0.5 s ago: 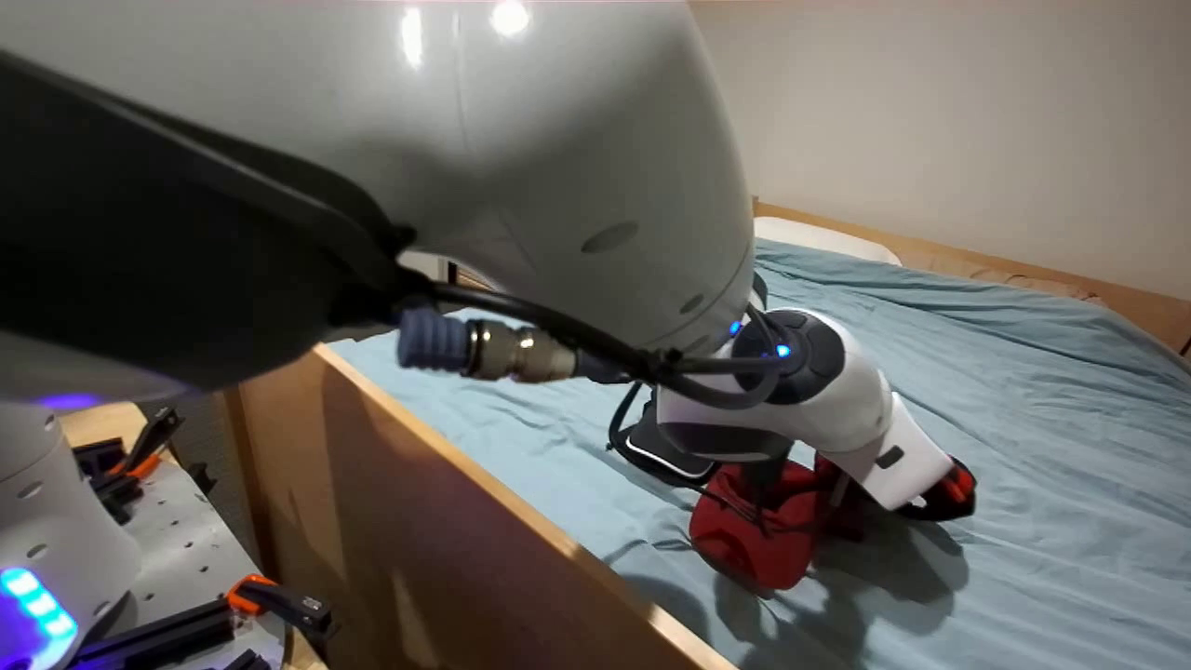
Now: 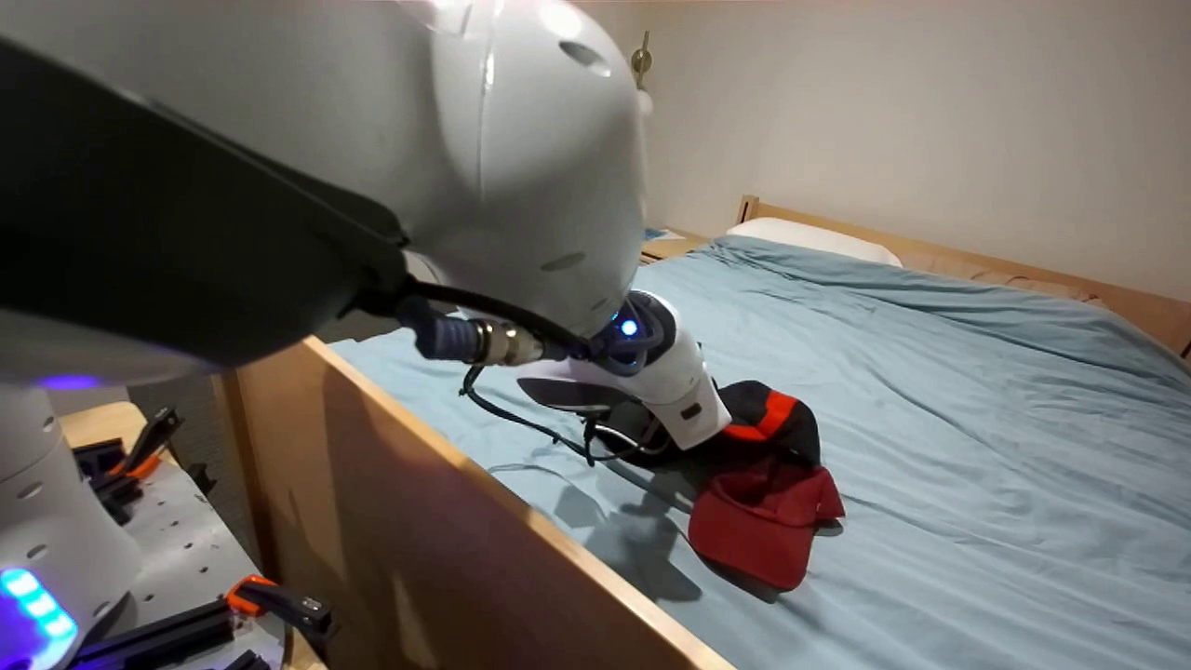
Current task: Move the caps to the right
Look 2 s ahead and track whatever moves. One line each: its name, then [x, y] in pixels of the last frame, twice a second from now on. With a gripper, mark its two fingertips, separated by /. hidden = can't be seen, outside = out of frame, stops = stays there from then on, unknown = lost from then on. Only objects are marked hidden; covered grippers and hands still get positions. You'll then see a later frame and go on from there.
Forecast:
black cap with red stripe: [748, 430] [760, 442] [775, 457] [791, 471] [804, 484]
gripper: [691, 401]/[692, 396] [710, 409]/[711, 404] [767, 450]/[770, 441] [677, 470]/[690, 432] [663, 358]/[672, 303]

